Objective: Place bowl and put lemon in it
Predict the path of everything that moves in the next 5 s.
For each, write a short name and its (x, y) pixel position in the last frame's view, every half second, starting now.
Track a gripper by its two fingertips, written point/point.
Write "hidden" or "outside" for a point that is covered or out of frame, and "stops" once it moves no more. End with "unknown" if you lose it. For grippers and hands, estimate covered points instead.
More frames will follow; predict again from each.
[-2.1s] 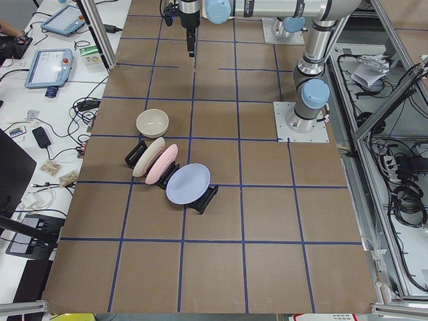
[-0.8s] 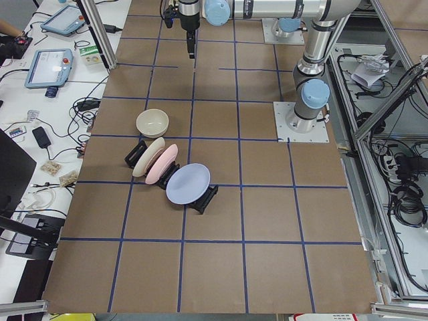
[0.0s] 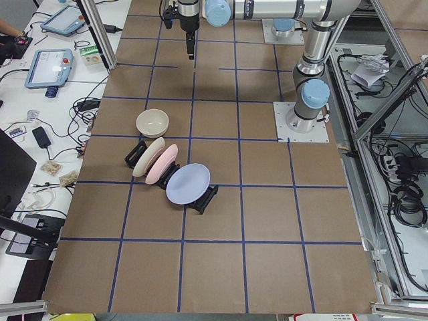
cream bowl: (152, 123) (152, 123) (152, 123) (152, 123) (152, 123) (152, 123) (152, 123) (155, 114) (157, 105) (167, 88) (178, 72)
robot's left gripper: (192, 60)/(192, 47) (182, 77)/(182, 63) (167, 105)/(167, 90) (155, 132)/(157, 117) (153, 140)/(155, 125) (154, 142)/(155, 132) (153, 140)/(154, 134) (154, 134)/(154, 134) (158, 118)/(158, 118) (169, 90)/(169, 90) (179, 72)/(179, 72)
robot's right gripper: outside outside outside (188, 5)/outside (188, 7)/(188, 1) outside outside outside outside outside outside

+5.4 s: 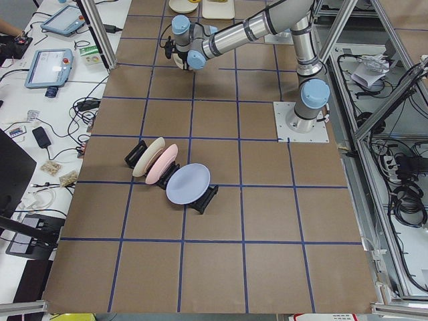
yellow lemon: hidden (195, 7) (196, 15) (195, 30) (194, 45) (193, 54) (192, 58) stops
robot's left gripper: (188, 70)/(188, 70) (190, 71)/(190, 69) (183, 74)/(183, 61) (182, 68)/(183, 54) (184, 64)/(184, 50) (188, 59)/(188, 45) (189, 59)/(189, 45) (189, 59)/(190, 45) (191, 57)/(191, 44) stops
robot's right gripper: (195, 3)/outside (196, 12)/(197, 6) (195, 21)/(197, 16) (193, 39)/(195, 33) (193, 54)/(194, 48) (192, 61)/(194, 55) (192, 65)/(194, 59) (193, 67)/(195, 60) (193, 66)/(195, 60) (190, 58)/(192, 48) (189, 30)/(190, 19)

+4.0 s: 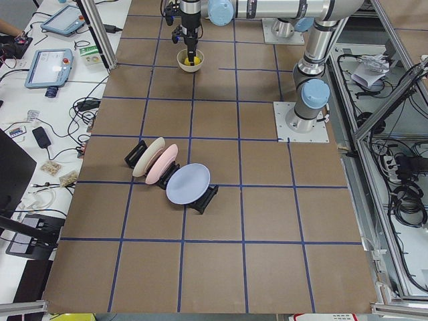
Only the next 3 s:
robot's right gripper: (193, 66)/(195, 59) (190, 57)/(192, 47) (189, 28)/(190, 18) (196, 2)/outside outside stops

